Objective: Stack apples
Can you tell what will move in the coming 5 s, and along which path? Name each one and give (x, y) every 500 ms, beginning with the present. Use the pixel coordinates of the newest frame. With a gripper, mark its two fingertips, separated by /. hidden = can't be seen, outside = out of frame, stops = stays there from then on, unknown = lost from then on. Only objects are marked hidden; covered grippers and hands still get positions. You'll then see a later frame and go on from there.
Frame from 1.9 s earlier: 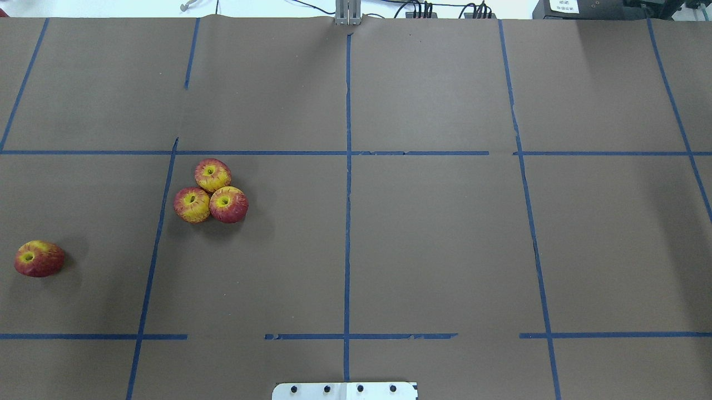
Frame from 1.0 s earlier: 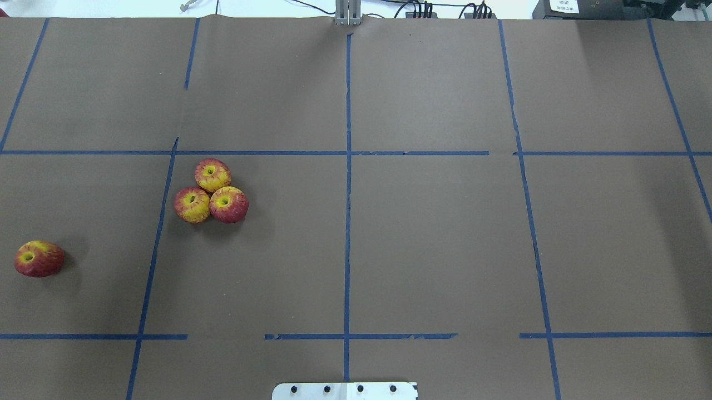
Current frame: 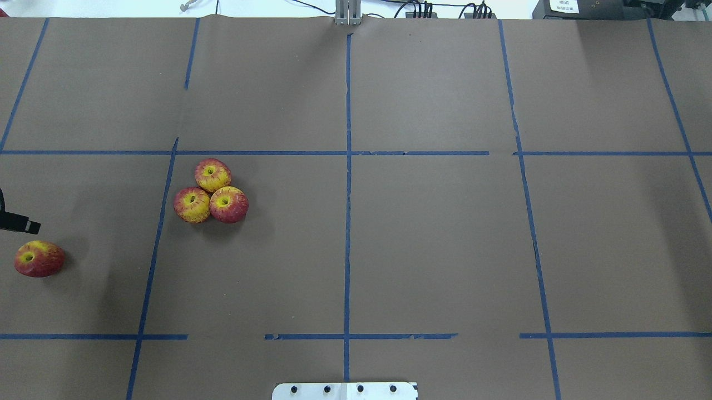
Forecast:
red and yellow apple: (39, 259) (39, 259) (39, 259) (39, 259) (44, 257) (60, 249) (139, 206) (187, 188) (195, 188) stops
robot's left gripper: outside/(35, 227) (14, 240)/(51, 244) (14, 245)/(52, 249) (20, 252)/(57, 256) (26, 256)/(58, 261) (47, 249)/(74, 253) (125, 210)/(153, 208) (175, 192)/(205, 188) (185, 192)/(215, 189) stops

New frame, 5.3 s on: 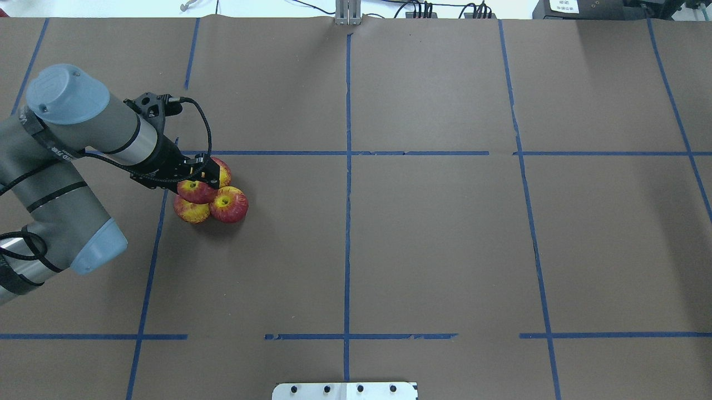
robot's left gripper: (183, 190)/(215, 187) (176, 187)/(216, 182) (119, 140)/(165, 140) outside/(22, 107) outside outside outside outside outside outside outside

